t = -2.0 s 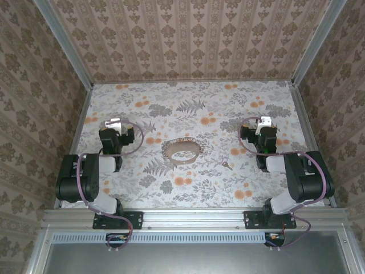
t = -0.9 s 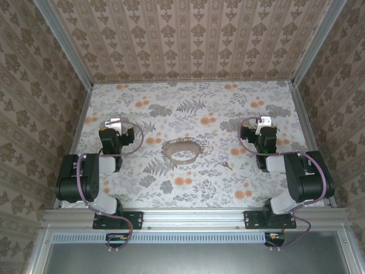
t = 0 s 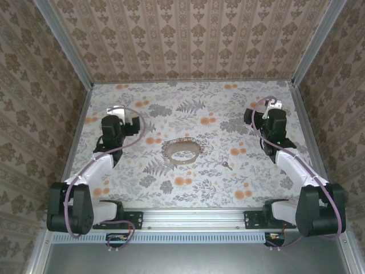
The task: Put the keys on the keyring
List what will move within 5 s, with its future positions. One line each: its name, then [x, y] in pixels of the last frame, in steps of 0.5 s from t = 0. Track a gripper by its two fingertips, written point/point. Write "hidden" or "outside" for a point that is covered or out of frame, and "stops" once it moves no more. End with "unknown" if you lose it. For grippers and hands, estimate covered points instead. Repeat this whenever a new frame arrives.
robot's left gripper: [113, 118]/[134, 117] [144, 129]/[162, 133] [163, 135]/[178, 141] [168, 135]/[182, 141] [167, 138]/[181, 144] [175, 142]/[186, 148] [190, 149]/[194, 154] [196, 153]/[199, 157] stops
robot's right gripper: [250, 110]/[267, 114] [215, 135]/[224, 135] [206, 153]/[213, 151] [203, 154]/[210, 152] [203, 150]/[210, 148] [207, 144]/[215, 143] [214, 144]/[225, 145] [216, 145]/[226, 146] stops

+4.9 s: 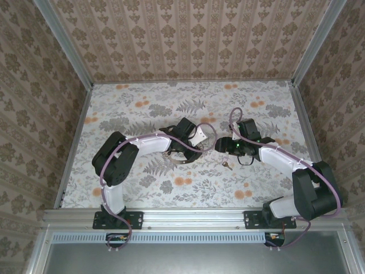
metal plate with keyrings: [182, 150] [182, 150] [182, 149] [195, 138] [191, 124] [190, 116] [201, 116] [200, 117] [198, 116] [201, 113] [204, 109]
robot's left gripper: [196, 151]/[199, 155] [197, 153]/[199, 155] [197, 153]/[197, 153] [196, 131]/[196, 132] [189, 109]/[189, 109] [191, 101]/[191, 101] [194, 102]/[194, 102] [195, 100]/[195, 100] [195, 99]/[195, 99] [196, 100]/[196, 100] [185, 90]/[189, 94]
robot's right gripper: [216, 146]/[226, 148] [216, 146]/[226, 148] [216, 146]/[225, 148] [210, 130]/[219, 132] [209, 103]/[214, 105] [205, 93]/[207, 94] [200, 93]/[201, 93] [197, 95]/[198, 95] [197, 99]/[198, 98] [198, 99]/[198, 99] [203, 93]/[203, 93]

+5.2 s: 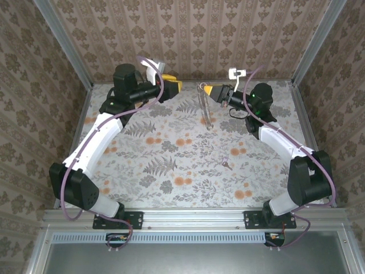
metal plate with keyrings: [205, 107] [199, 98] [194, 91] [196, 94] [202, 98] [197, 95] [200, 99] [199, 105] [198, 109] stops
robot's left gripper: [176, 80]/[182, 84] [181, 77]/[186, 78] [188, 74]/[189, 75] [197, 75]/[198, 76] [198, 76]/[199, 76] [199, 75]/[199, 76] [200, 79]/[200, 79] [197, 85]/[197, 85] [196, 90]/[196, 90] [197, 89]/[197, 89] [197, 86]/[197, 89]
robot's right gripper: [205, 87]/[205, 87] [205, 79]/[205, 79] [200, 75]/[200, 75] [199, 76]/[199, 76] [201, 76]/[201, 76] [201, 77]/[201, 76] [218, 72]/[218, 72] [214, 79]/[215, 78] [202, 88]/[203, 86] [200, 89]/[200, 87] [200, 88]/[200, 87]

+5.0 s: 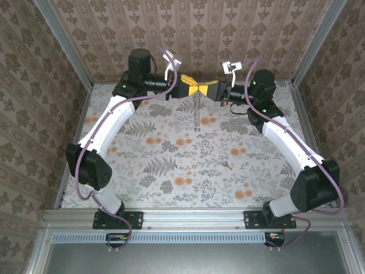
metal plate with keyrings: [197, 108] [202, 98] [206, 88] [207, 85] [206, 87] [205, 88] [203, 88] [202, 89] [203, 90] stops
robot's left gripper: [197, 86]/[197, 89] [185, 72]/[188, 76] [198, 71]/[200, 73] [199, 63]/[201, 65] [198, 64]/[199, 66] [193, 64]/[195, 67] [198, 63]/[199, 66] [201, 65]/[202, 67] [203, 65]/[205, 67] [204, 66]/[205, 67] [205, 67]/[205, 67]
robot's right gripper: [200, 87]/[200, 87] [205, 77]/[205, 77] [210, 65]/[210, 64] [210, 63]/[210, 63] [210, 63]/[210, 63] [209, 64]/[209, 64] stops

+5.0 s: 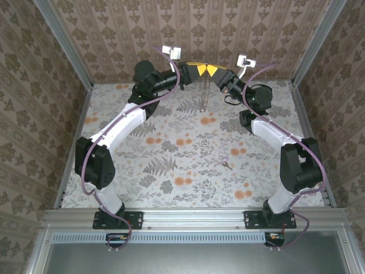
metal plate with keyrings: [205, 90] [207, 98] [208, 106] [207, 105] [206, 108] [207, 104] [208, 97] [212, 91] stops
robot's left gripper: [205, 67]/[205, 67] [207, 73]/[207, 73] [207, 80]/[207, 80] [207, 85]/[207, 85] [207, 86]/[207, 86] [205, 79]/[207, 85] [197, 69]/[200, 73] [205, 68]/[207, 71] [205, 64]/[207, 67] [205, 67]/[207, 70] [209, 67]/[210, 70]
robot's right gripper: [209, 66]/[209, 66] [226, 69]/[227, 69] [221, 81]/[222, 79] [212, 85]/[213, 83] [208, 86]/[208, 85] [209, 83]/[209, 83] [213, 75]/[213, 75] [216, 67]/[216, 67] stops

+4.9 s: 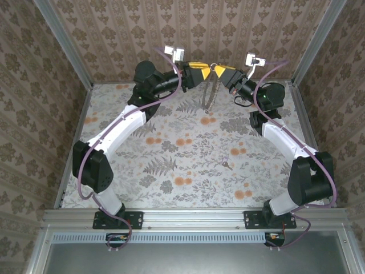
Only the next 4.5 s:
metal plate with keyrings: [210, 91] [212, 93] [209, 91] [213, 93] [219, 96] [205, 100] [206, 106] [212, 110] [207, 110] [213, 100]
robot's left gripper: [208, 67]/[209, 70] [211, 67]/[212, 69] [213, 69]/[213, 70] [214, 68]/[214, 68] [212, 75]/[212, 75] [208, 82]/[208, 82] [207, 86]/[207, 86] [208, 86]/[208, 86] [208, 84]/[208, 86] [201, 76]/[204, 80]
robot's right gripper: [216, 67]/[216, 67] [216, 68]/[216, 68] [216, 68]/[216, 68] [217, 68]/[217, 68] [226, 70]/[227, 68] [222, 78]/[223, 76] [213, 85]/[213, 83] [211, 86]/[211, 84] [211, 85]/[211, 85] [217, 76]/[217, 75]

